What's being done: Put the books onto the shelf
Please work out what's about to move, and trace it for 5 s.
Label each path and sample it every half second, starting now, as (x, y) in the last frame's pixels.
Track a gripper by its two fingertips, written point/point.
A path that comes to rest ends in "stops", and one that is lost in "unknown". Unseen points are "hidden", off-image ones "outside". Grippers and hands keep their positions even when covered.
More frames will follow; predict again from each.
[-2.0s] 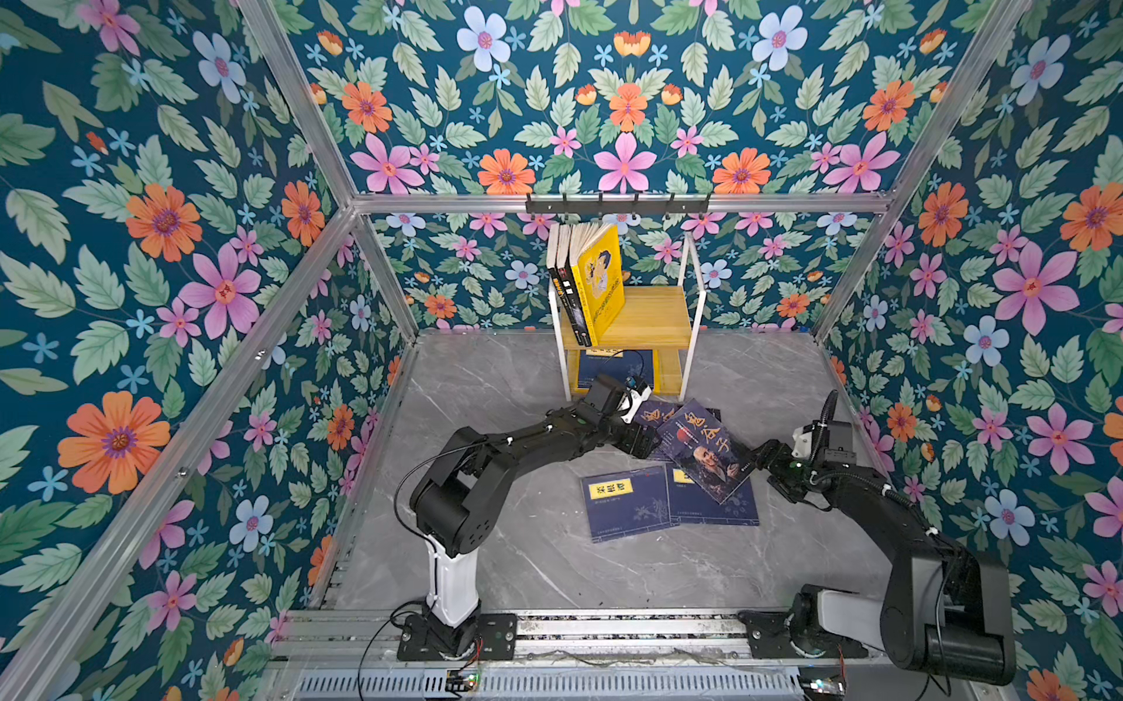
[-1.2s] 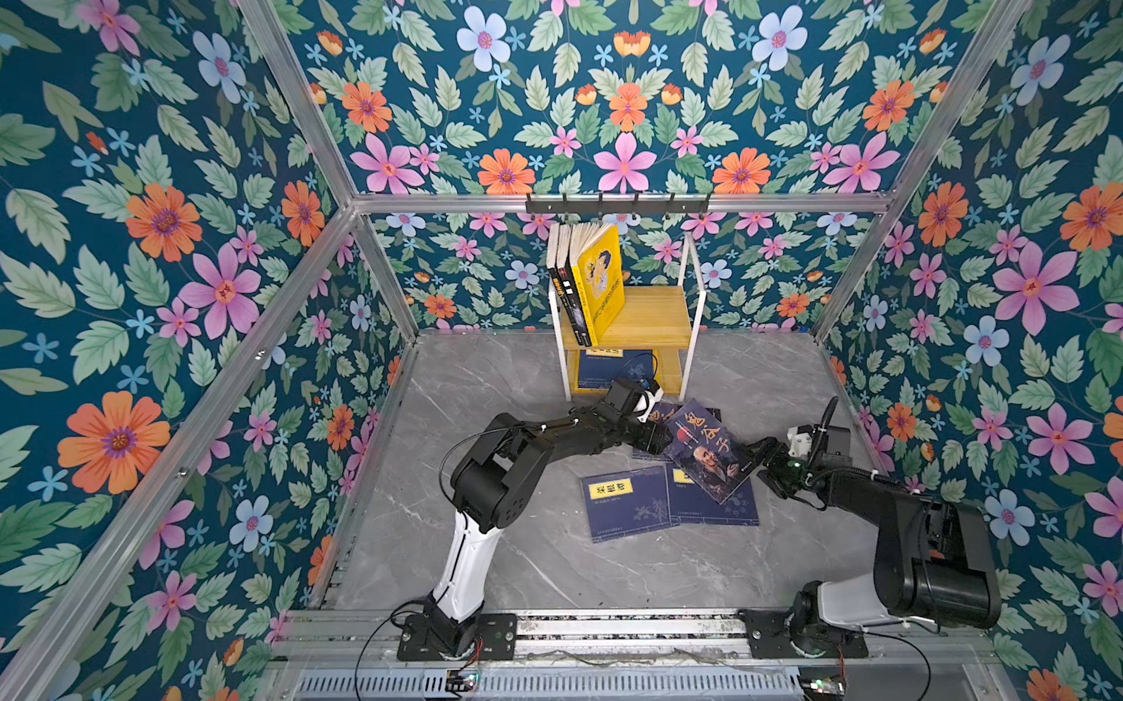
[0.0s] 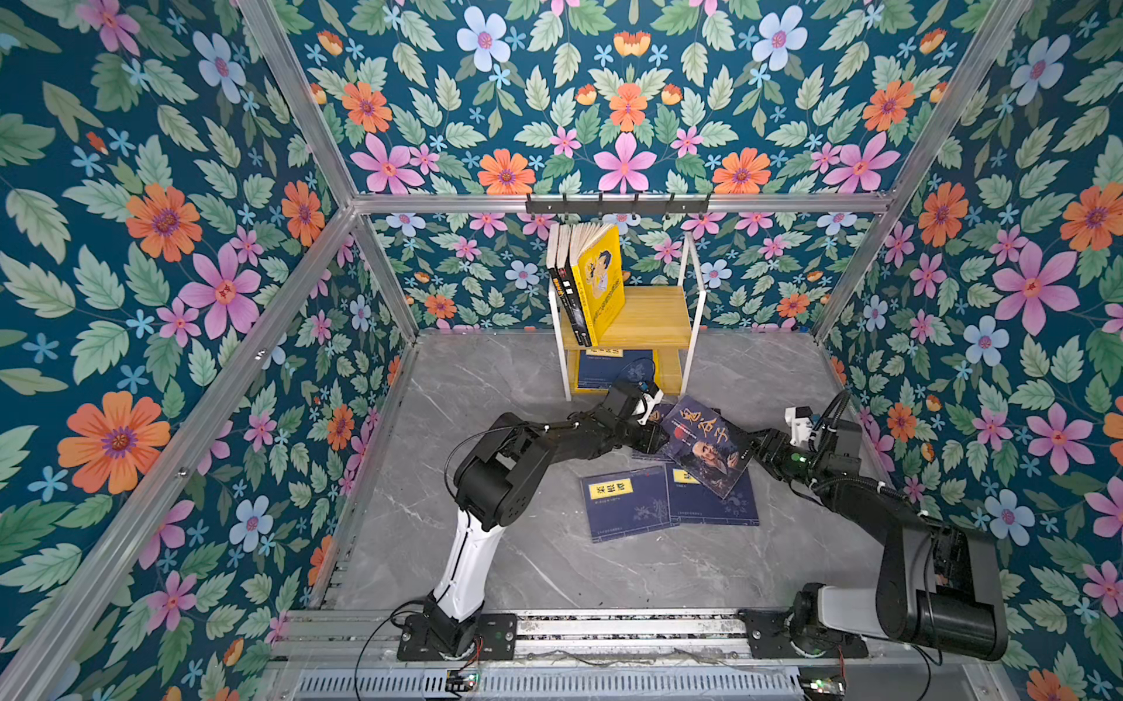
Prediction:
purple book with portrait cover: (705, 447) (705, 448) (702, 448) (692, 447) (680, 439) (668, 434) (664, 433) (645, 429) (611, 420) (611, 412) (609, 410)
robot's left gripper: (653, 434)/(668, 440) (654, 436)/(668, 442) (646, 428)/(670, 443) (625, 402)/(648, 422) (619, 400)/(636, 417) (628, 407)/(634, 414) (628, 408)/(629, 410) (607, 417)/(609, 418) (578, 412)/(580, 412) stops
robot's right gripper: (738, 436)/(748, 449) (730, 436)/(738, 445) (739, 435)/(741, 436) (728, 429)/(730, 430) (719, 418)/(719, 418) (706, 409)/(706, 409) (704, 403)/(708, 404) (700, 412)/(718, 408) (662, 431)/(684, 413) (616, 453)/(633, 423) (607, 450)/(622, 420)

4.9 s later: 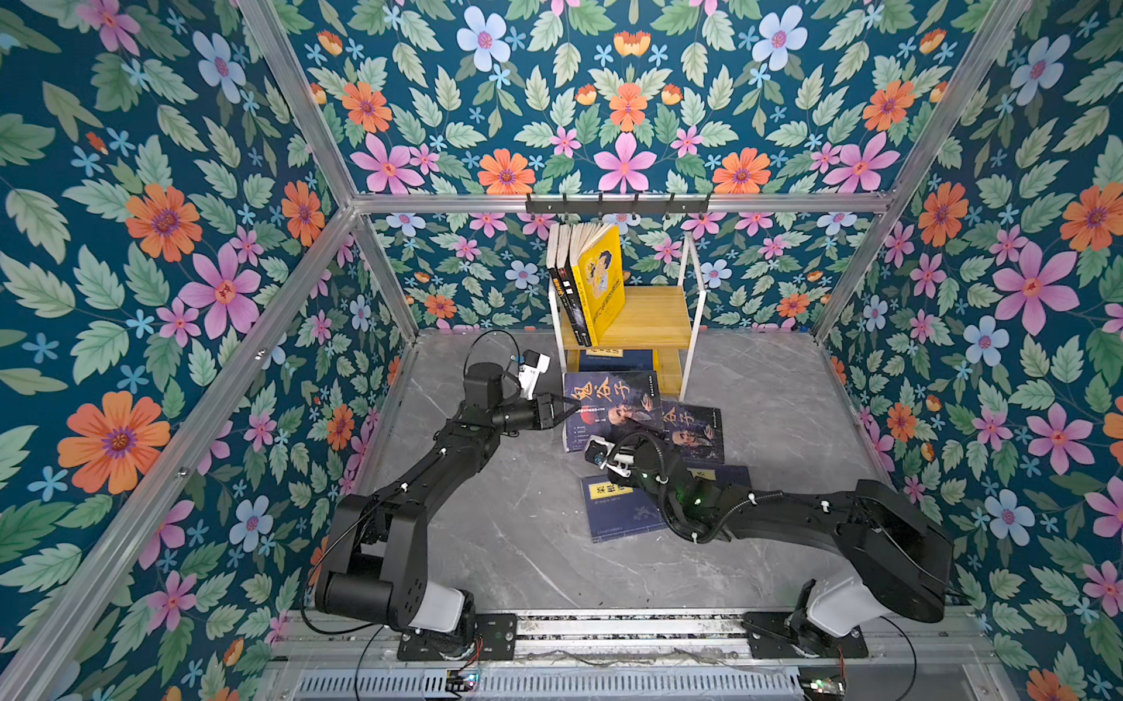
purple book with portrait cover: (611, 410) (606, 409) (605, 415) (603, 411) (620, 362) (643, 303) (650, 268) (624, 278) (611, 282) (606, 284) (601, 285)
robot's left gripper: (577, 403)/(579, 403) (576, 402)/(579, 402) (569, 402)/(579, 401) (541, 394)/(559, 393) (506, 387)/(532, 386) (487, 385)/(519, 385) stops
robot's right gripper: (611, 451)/(627, 420) (602, 439)/(614, 416) (610, 434)/(612, 430) (625, 436)/(628, 431) (655, 392)/(660, 388) (656, 334)/(662, 332) (651, 295)/(657, 295) (625, 298)/(630, 297) (614, 301)/(620, 300) (605, 304)/(613, 302) (595, 311)/(610, 306)

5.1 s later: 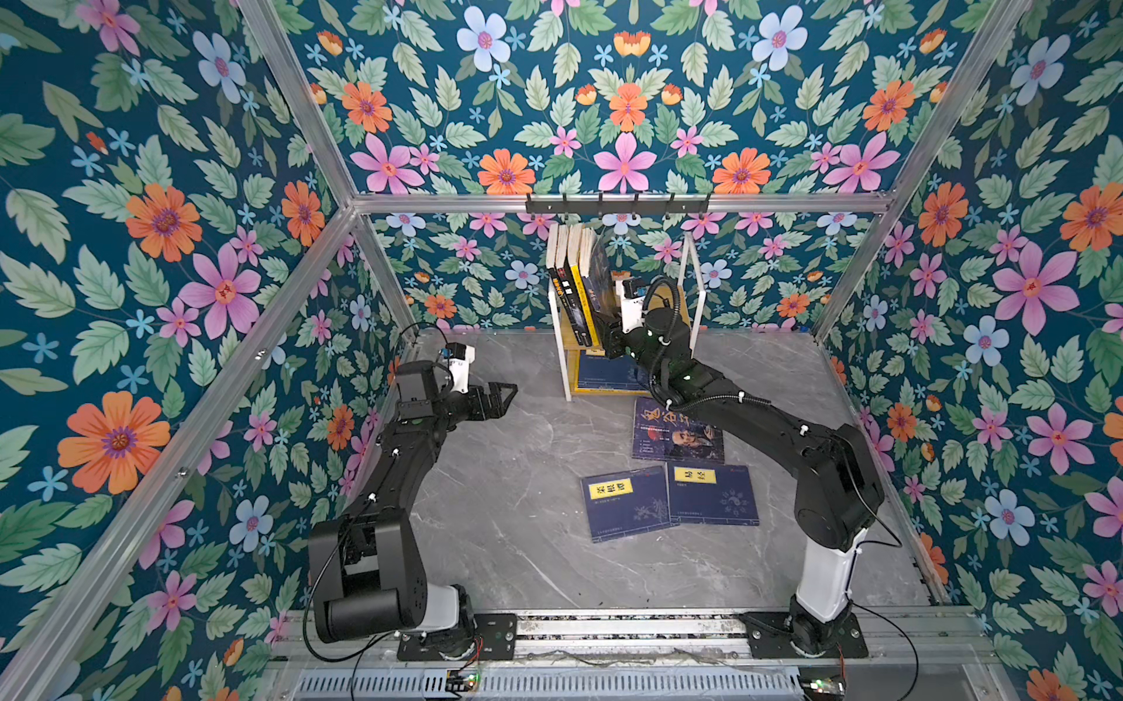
robot's right gripper: (596, 313)/(613, 308) (610, 328)/(633, 321) (610, 343)/(631, 334) (604, 338)/(620, 330) (603, 337)/(616, 330) (602, 335)/(614, 328) (601, 336)/(615, 328) (630, 326)/(637, 325) (617, 317)/(624, 316) (610, 312)/(617, 311) (625, 317)/(639, 315)

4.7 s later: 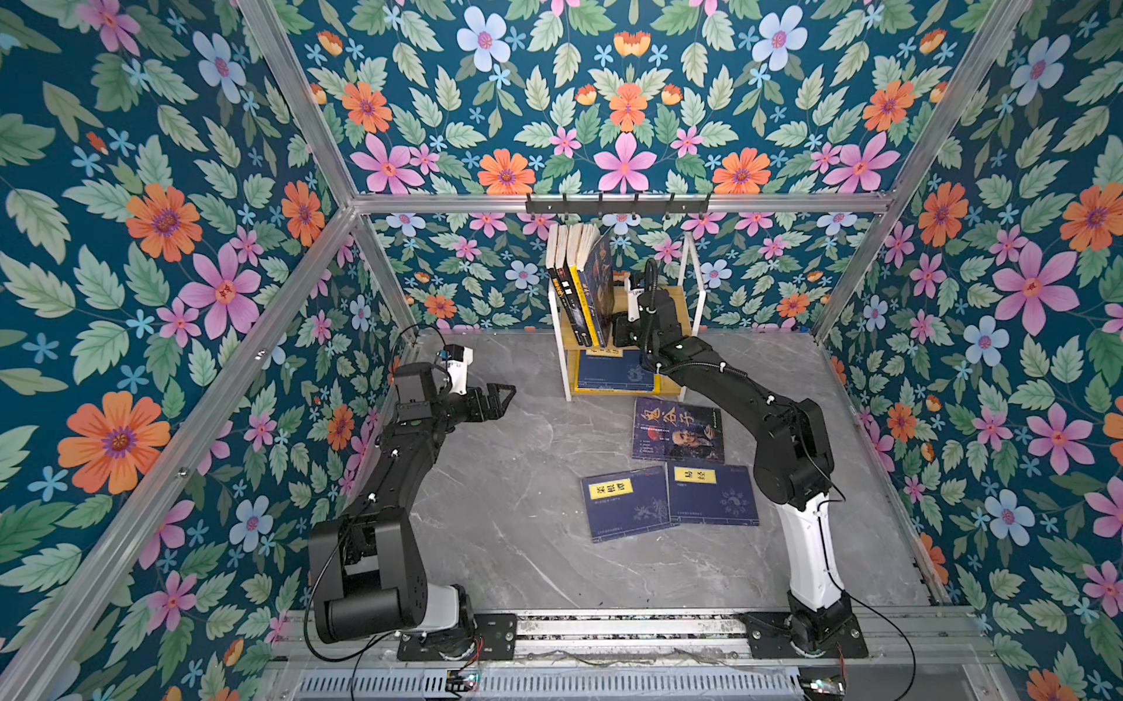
blue book with yellow label: (712, 494) (712, 494) (712, 494) (712, 494) (712, 494) (712, 494) (701, 491) (694, 488) (690, 486) (683, 480) (665, 469)
robot's left gripper: (482, 390)/(514, 389) (506, 399)/(534, 396) (534, 410)/(560, 406) (573, 427)/(599, 426) (640, 446)/(663, 454) (653, 476)/(676, 482) (656, 478)/(675, 481) (652, 473)/(665, 476) (655, 473)/(658, 474) (650, 466)/(651, 466) (620, 450)/(622, 450)
robot's right gripper: (613, 316)/(622, 315) (636, 322)/(654, 320) (671, 370)/(702, 367) (700, 430)/(740, 436) (739, 471)/(775, 496) (736, 490)/(766, 516) (711, 486)/(738, 509) (708, 482)/(735, 505) (703, 480)/(729, 502) (707, 477)/(736, 497) (666, 474)/(695, 458)

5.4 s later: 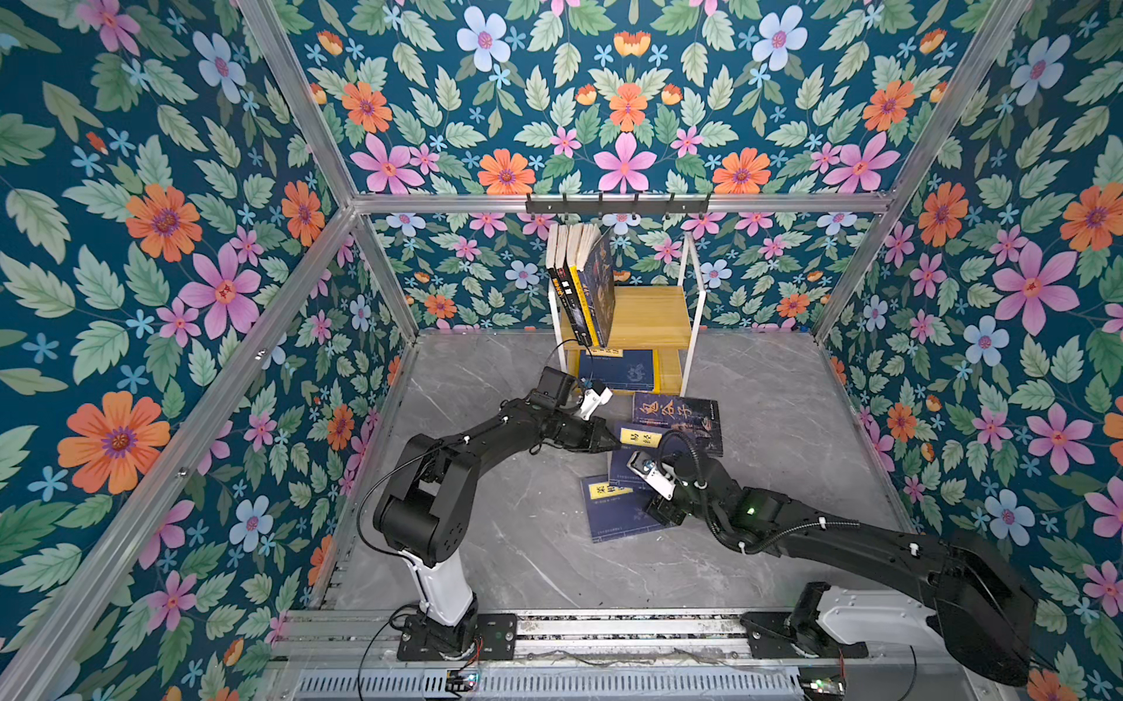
blue book with yellow label: (653, 461) (653, 460) (650, 452) (639, 427) (621, 395) (615, 376) stops
robot's left gripper: (619, 445)/(620, 445) (618, 446)/(619, 446) (606, 439)/(616, 438) (555, 417)/(571, 416) (494, 397)/(521, 394) (485, 395)/(516, 391) stops
robot's right gripper: (637, 498)/(657, 463) (647, 494)/(658, 466) (655, 474)/(656, 472) (647, 440)/(648, 437) (629, 401)/(629, 398) (623, 374)/(624, 372) (620, 389)/(620, 387) (618, 383)/(618, 380) (613, 387)/(615, 378) stops

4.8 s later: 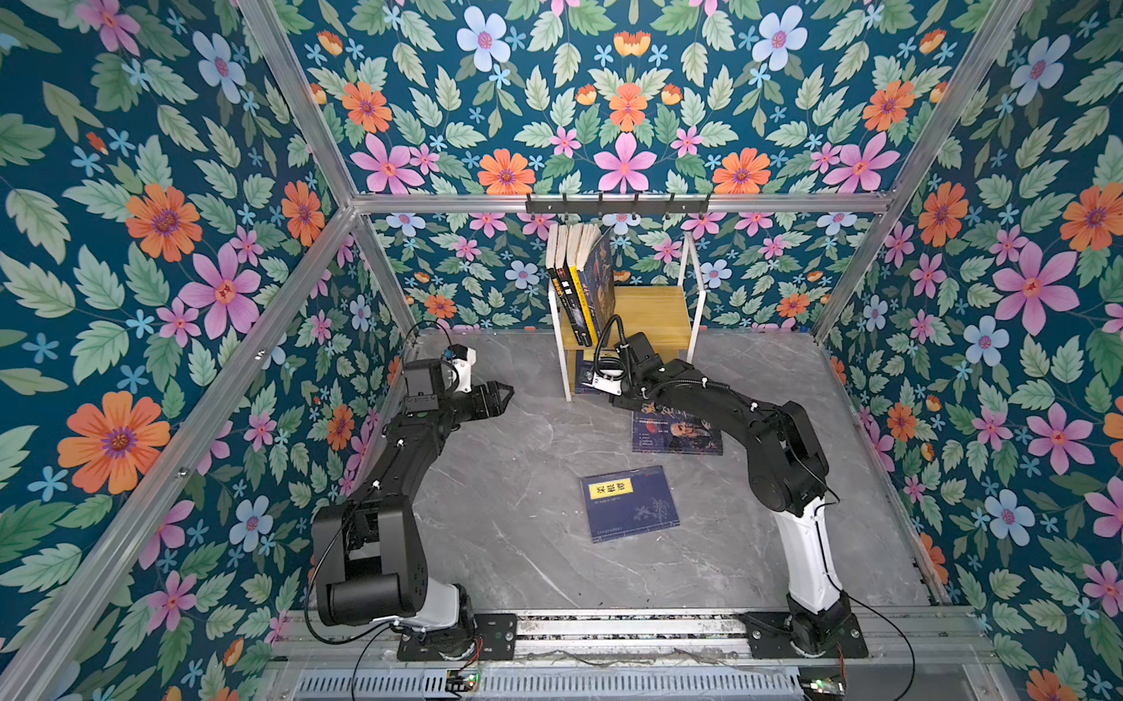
robot's right gripper: (614, 396)/(617, 380) (617, 391)/(619, 379) (615, 385)/(617, 376) (614, 383)/(616, 375) (629, 386)/(632, 374) (638, 386)/(641, 373) (638, 381)/(640, 370) (637, 388)/(640, 372) (640, 386)/(643, 373) (640, 382)/(642, 371) (641, 398)/(647, 380)

